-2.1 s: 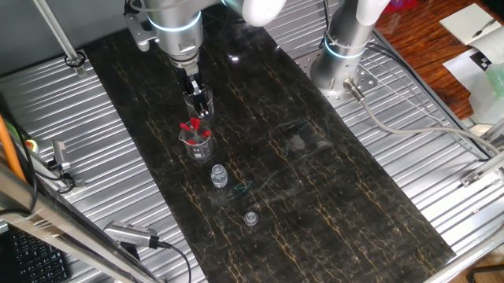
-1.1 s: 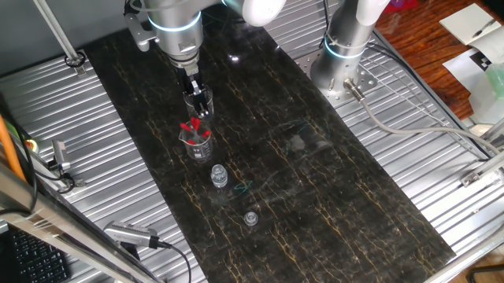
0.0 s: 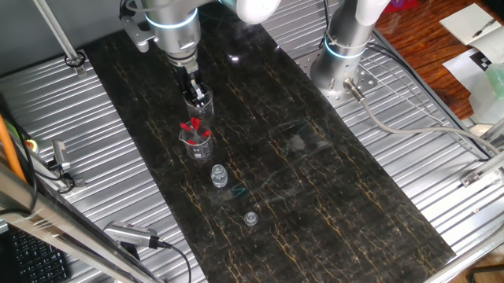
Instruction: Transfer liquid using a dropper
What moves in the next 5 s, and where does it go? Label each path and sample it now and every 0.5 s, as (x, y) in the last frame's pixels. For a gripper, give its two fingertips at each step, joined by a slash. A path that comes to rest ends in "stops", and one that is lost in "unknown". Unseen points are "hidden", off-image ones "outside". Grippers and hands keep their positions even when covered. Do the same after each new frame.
gripper: (197, 109)/(192, 102) (194, 106)/(194, 106) (195, 106)/(195, 106) (194, 116)/(193, 116) (198, 124)/(191, 116) (199, 126)/(191, 117) (197, 125)/(193, 120) (197, 126)/(193, 121) (196, 123)/(195, 123) (195, 120)/(195, 120) (194, 118)/(193, 117)

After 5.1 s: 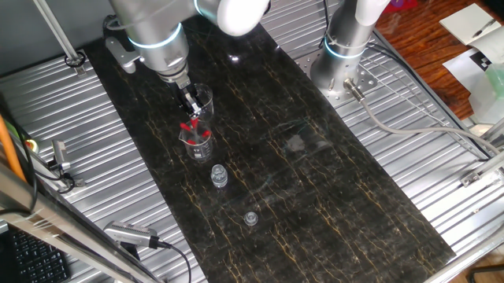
gripper: (194, 117)/(193, 117) (193, 113)/(193, 113) (193, 109)/(193, 109) (193, 108)/(193, 108) (191, 109)/(191, 109) (192, 108)/(192, 108) (191, 107)/(190, 107) (190, 107)/(190, 107) (191, 107)/(191, 107) (191, 107)/(191, 107) (198, 112)/(198, 112)

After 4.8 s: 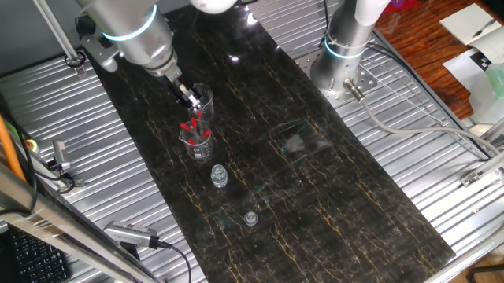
glass dropper with red bulb: (200, 124) (203, 133) (205, 142) (207, 149) (210, 153) (214, 155) (216, 159) (217, 163) (217, 167) stops
gripper: (195, 109)/(195, 109) (201, 115)/(200, 114) (202, 129)/(202, 129) (203, 137)/(203, 137) (206, 142)/(205, 142) (211, 144)/(211, 144) (212, 148)/(211, 148) (214, 153)/(214, 153) (215, 157)/(214, 157) stops

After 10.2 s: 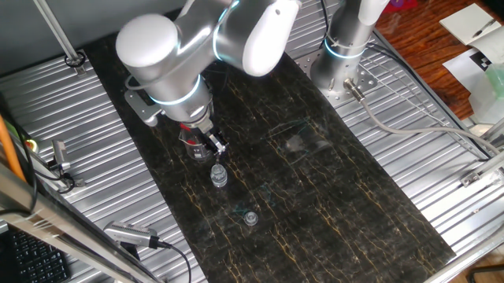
glass dropper with red bulb: (218, 160) (217, 154) (216, 146) (213, 137) (208, 120) (206, 100) (205, 91) stops
gripper: (218, 150)/(217, 149) (217, 143)/(216, 141) (215, 136)/(213, 134) (212, 126)/(210, 124) (206, 109)/(205, 107) (204, 90)/(202, 89) (204, 80)/(203, 79) stops

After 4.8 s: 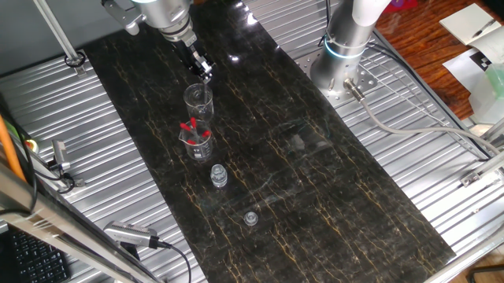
glass dropper with red bulb: (206, 91) (203, 89) (201, 84) (199, 86) (199, 89) (201, 94) (201, 98) stops
gripper: (205, 80)/(203, 79) (203, 77)/(201, 76) (199, 72)/(197, 71) (197, 75)/(196, 74) (198, 79)/(196, 78) (199, 84)/(198, 83) (199, 91)/(198, 89) (200, 94)/(198, 93) stops

